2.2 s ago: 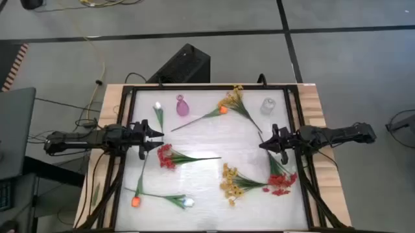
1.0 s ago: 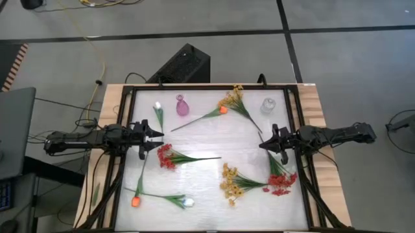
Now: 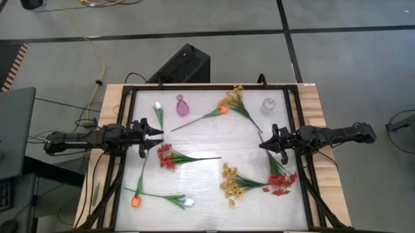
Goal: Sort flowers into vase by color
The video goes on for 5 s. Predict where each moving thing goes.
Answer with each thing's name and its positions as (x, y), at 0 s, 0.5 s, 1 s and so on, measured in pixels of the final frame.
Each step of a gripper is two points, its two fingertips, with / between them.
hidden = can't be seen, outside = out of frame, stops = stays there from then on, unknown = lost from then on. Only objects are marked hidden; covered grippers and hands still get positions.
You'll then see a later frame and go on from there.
red flower bunch: (178, 157) (178, 157) (178, 157) (178, 157) (178, 157) (178, 159) (178, 163) (190, 161) (187, 107) (172, 69) (173, 68)
robot's left gripper: (164, 133)/(164, 140) (159, 117)/(160, 123) (177, 120)/(180, 127) (185, 123)/(188, 130) (175, 121)/(179, 128) (174, 123)/(178, 129) (173, 121)/(177, 127) (166, 121)/(171, 127) stops
robot's right gripper: (259, 146)/(259, 145) (259, 143)/(259, 142) (256, 125)/(256, 125) (220, 143)/(220, 140) (197, 161)/(196, 153) (195, 162)/(194, 155) (195, 159)/(195, 158) (206, 156)/(206, 155) (192, 116)/(192, 115) (177, 85)/(177, 84) (173, 80)/(173, 79)

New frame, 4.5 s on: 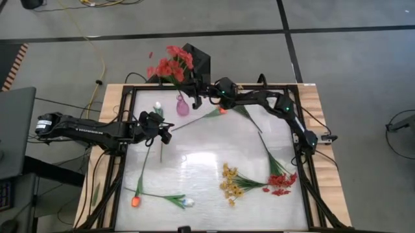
red flower bunch: (172, 69) (173, 68) (174, 68) (175, 67) (176, 75) (178, 83) (179, 90) stops
robot's left gripper: (165, 119)/(171, 125) (165, 119)/(171, 125) (165, 119)/(171, 125) (165, 120)/(171, 125) (166, 122)/(172, 126) (167, 125)/(173, 130) (167, 125)/(172, 131) (169, 126)/(174, 131) (171, 126)/(176, 133) (171, 125)/(175, 132) (170, 123)/(175, 129)
robot's right gripper: (177, 85)/(177, 84) (173, 80)/(173, 79) (173, 80)/(173, 79) (176, 84)/(176, 81) (178, 95)/(175, 88) (176, 97)/(173, 89) (201, 95)/(199, 86) (225, 109)/(225, 101) (260, 141)/(255, 134) (279, 145)/(269, 145) (273, 156)/(263, 156)

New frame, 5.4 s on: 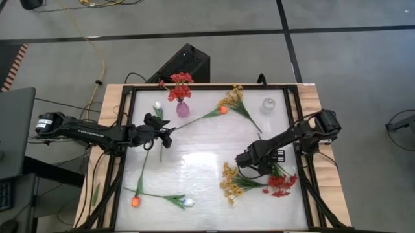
red flower bunch: (179, 90) (179, 90) (179, 90) (179, 90) (179, 90) (179, 90) (178, 91) (175, 93) (172, 96) stops
red flower bunch: (278, 177) (267, 175) (245, 166) (240, 131) (226, 77) (208, 53) (197, 56) (194, 61) (191, 65) (189, 69) (188, 74)
yellow flower bunch: (239, 184) (231, 181) (203, 175) stops
pink glass vase: (182, 108) (182, 108) (182, 108) (182, 108) (182, 108) (182, 108) (181, 109) (179, 111) (176, 113) stops
robot's left gripper: (171, 121)/(175, 127) (171, 122)/(176, 128) (172, 122)/(177, 128) (173, 124)/(177, 129) (172, 123)/(177, 128) (172, 122)/(177, 129) (172, 122)/(176, 129) (172, 123)/(176, 129) (171, 124)/(175, 131) (165, 111)/(171, 116) (167, 107)/(173, 112)
robot's right gripper: (272, 157)/(262, 156) (253, 160)/(253, 160) (253, 154)/(253, 154) (229, 129)/(229, 129) (216, 78)/(216, 78) (202, 67)/(202, 67) (190, 72)/(190, 72) (185, 80)/(185, 80) (184, 83)/(184, 83) (184, 86)/(184, 86) (181, 92)/(181, 92)

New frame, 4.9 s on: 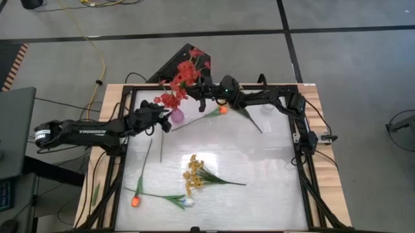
red flower bunch: (188, 73) (188, 79) (192, 85) (188, 82) (183, 80) (181, 81) (181, 84) stops
robot's left gripper: (166, 107)/(172, 112) (168, 107)/(174, 112) (168, 107)/(174, 112) (169, 109)/(174, 114) (169, 110)/(174, 115) (170, 111)/(174, 116) (170, 111)/(175, 116) (171, 115)/(176, 120) (167, 114)/(172, 120) (163, 122)/(167, 128) (164, 128)/(167, 134)
robot's right gripper: (182, 90)/(182, 90) (181, 94)/(181, 93) (182, 99)/(182, 99) (181, 95)/(181, 95) (178, 101)/(178, 101) (177, 100)/(177, 100) (178, 104)/(178, 104) (184, 109)/(184, 104) (192, 109)/(192, 103) (211, 125)/(210, 120) (235, 148)/(232, 144)

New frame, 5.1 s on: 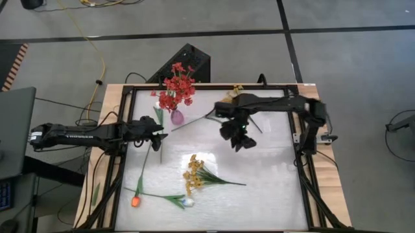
orange tulip: (209, 115) (209, 115) (209, 115) (209, 115) (209, 115) (209, 115) (209, 115) (209, 116) (210, 121) (220, 118) (172, 84)
robot's left gripper: (164, 129)/(168, 134) (162, 123)/(167, 128) (163, 116)/(168, 122) (170, 133)/(172, 139) (175, 144)/(174, 153) (189, 138)/(191, 147) (202, 122)/(205, 130) (197, 119)/(200, 126) (201, 127)/(201, 127) (207, 121)/(207, 121) (168, 93)/(168, 93)
robot's right gripper: (238, 151)/(234, 147) (236, 133)/(234, 130) (242, 131)/(243, 127) (231, 140)/(231, 136) (220, 147)/(219, 143) (219, 147)/(218, 143) (225, 152)/(224, 148) (226, 152)/(225, 148) (226, 152)/(226, 148) (232, 152)/(232, 148) (232, 149)/(232, 145)

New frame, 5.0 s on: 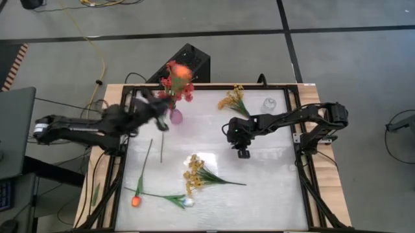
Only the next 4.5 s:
orange tulip: (176, 85) (116, 59) (134, 56) (152, 54) (160, 61) (156, 67) (153, 67) (154, 69) (159, 71) (153, 73)
robot's left gripper: (173, 96)/(173, 96) (129, 73)/(129, 73) (142, 60)/(142, 60) (160, 67)/(160, 67) (168, 75)/(168, 75) (161, 81)/(161, 81) (159, 83)/(159, 83) (159, 83)/(159, 83) (167, 83)/(167, 83) (159, 81)/(159, 81)
robot's right gripper: (232, 149)/(232, 145) (231, 149)/(231, 145) (229, 150)/(228, 146) (229, 152)/(229, 149) (230, 153)/(230, 149) (217, 150)/(217, 146) (190, 131)/(190, 126) (184, 120)/(185, 114) (184, 116)/(185, 108) (190, 125)/(190, 119)

